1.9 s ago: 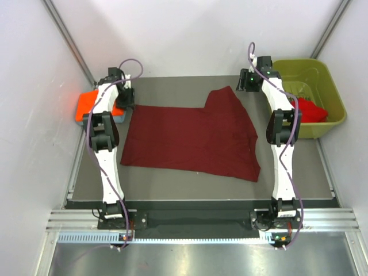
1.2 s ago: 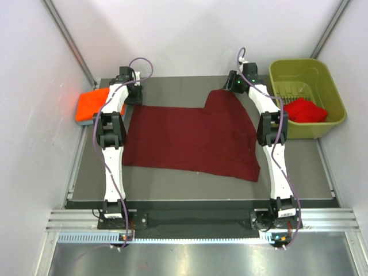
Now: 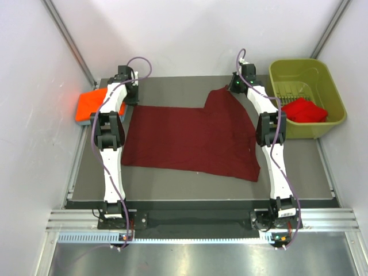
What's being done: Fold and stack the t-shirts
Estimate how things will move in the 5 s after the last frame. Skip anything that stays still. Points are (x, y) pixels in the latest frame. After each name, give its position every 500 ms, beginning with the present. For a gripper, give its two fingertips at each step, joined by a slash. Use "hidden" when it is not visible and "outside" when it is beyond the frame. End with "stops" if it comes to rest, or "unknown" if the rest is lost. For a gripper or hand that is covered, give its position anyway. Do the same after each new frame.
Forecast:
robot's left gripper: (135, 106)/(137, 106) (131, 107)/(136, 107) (136, 107)/(136, 107) (135, 104)/(135, 104) (127, 97)/(127, 97) (138, 106)/(141, 105) (136, 104)/(139, 104) (134, 104)/(137, 104) (137, 106)/(139, 106) (137, 106)/(137, 106) (128, 98)/(128, 98)
robot's right gripper: (227, 90)/(227, 90) (227, 90)/(227, 90) (228, 89)/(228, 90) (231, 84)/(232, 84) (235, 77)/(235, 77) (235, 80)/(235, 80) (234, 81)/(234, 81) (233, 82)/(233, 82) (233, 82)/(233, 82) (233, 82)/(234, 82) (248, 89)/(248, 89)

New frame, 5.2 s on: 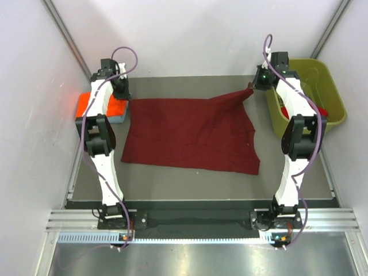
dark red t-shirt: (194, 133) (193, 140) (192, 146) (194, 148) stops
robot's left gripper: (130, 100)/(130, 100) (127, 104)/(127, 104) (128, 120)/(128, 120) (126, 134)/(126, 134) (124, 144)/(124, 144) (115, 145)/(122, 143) (127, 138)/(132, 136) (139, 145)/(143, 143) stops
robot's right gripper: (251, 88)/(251, 88) (251, 103)/(251, 103) (252, 123)/(252, 123) (251, 140)/(251, 140) (251, 148)/(251, 148) (246, 149)/(254, 152) (240, 141)/(247, 143) (223, 134)/(229, 135) (223, 139)/(228, 141) (222, 141)/(226, 142) (224, 144)/(224, 144)

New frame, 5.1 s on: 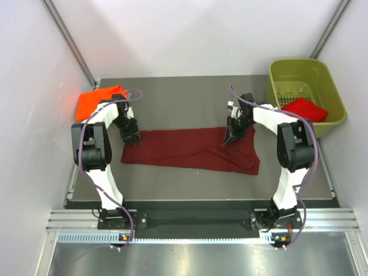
robot's right gripper: (224, 144)/(224, 144) (222, 163)/(227, 163) (222, 150)/(227, 149) (222, 141)/(226, 140) (221, 142)/(225, 142) (219, 145)/(220, 145) (220, 165)/(221, 165) (212, 150)/(219, 149) (234, 151)/(240, 151) (233, 170)/(238, 170) (237, 149)/(244, 150)

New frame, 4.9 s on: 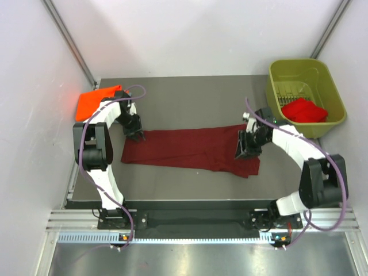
dark red t-shirt: (195, 149) (195, 149) (194, 144) (192, 135) (192, 133) (192, 133) (192, 133) (189, 131) (185, 128) (182, 126) (182, 126)
robot's left gripper: (140, 141)/(145, 139) (137, 143)/(142, 141) (133, 143)/(138, 142) (135, 140)/(141, 140) (123, 124)/(133, 124) (125, 133)/(132, 133) (128, 134)/(128, 134) (130, 141)/(130, 141) (126, 140)/(126, 140) (130, 140)/(130, 140) (131, 140)/(131, 140)
robot's right gripper: (236, 157)/(242, 158) (236, 142)/(242, 143) (232, 129)/(238, 130) (220, 99)/(225, 99) (224, 90)/(231, 92) (233, 114)/(240, 117) (237, 132)/(245, 136) (235, 122)/(241, 125) (223, 102)/(230, 105) (231, 106)/(237, 109) (232, 110)/(238, 114)

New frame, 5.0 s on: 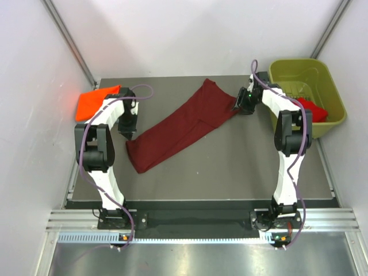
dark red t-shirt: (182, 126) (181, 126) (185, 123) (185, 122) (186, 122) (187, 121) (187, 121) (187, 121) (192, 126) (197, 127) (199, 126)
robot's left gripper: (131, 140)/(131, 140) (131, 141)/(131, 141) (145, 152)/(145, 152) (150, 159)/(150, 159) (153, 158)/(153, 158) (157, 154)/(157, 154) (155, 153)/(155, 153) (153, 152)/(153, 152) (155, 155)/(155, 155) (167, 167)/(173, 166) (175, 167)/(181, 164)
robot's right gripper: (231, 111)/(238, 114) (233, 110)/(233, 110) (224, 92)/(224, 92) (222, 91)/(228, 93) (204, 129)/(210, 133) (178, 155)/(184, 158) (178, 165)/(184, 167) (173, 169)/(176, 170) (193, 175)/(193, 175) (216, 169)/(218, 169) (216, 174)/(224, 176)

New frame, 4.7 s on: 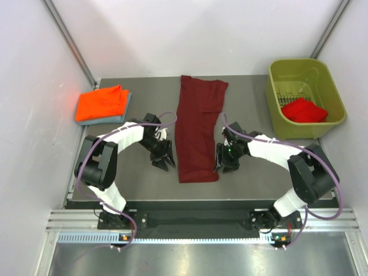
dark red t-shirt: (199, 126) (199, 126) (199, 126) (199, 122) (199, 116) (200, 110) (200, 110) (200, 108) stops
robot's left gripper: (169, 170)/(176, 167) (177, 169)/(183, 167) (179, 174)/(182, 173) (182, 173)/(182, 173) (179, 157)/(179, 157) (182, 124)/(182, 124) (185, 115)/(185, 115) (185, 109)/(185, 109) (179, 107)/(184, 107) (167, 123)/(176, 122) (174, 132)/(182, 129)
robot's right gripper: (215, 170)/(223, 171) (213, 174)/(221, 176) (212, 174)/(216, 175) (212, 174)/(212, 174) (210, 151)/(210, 151) (212, 130)/(213, 130) (213, 112)/(214, 112) (214, 108)/(214, 108) (209, 106)/(214, 108) (214, 125)/(220, 128) (210, 134)/(217, 138)

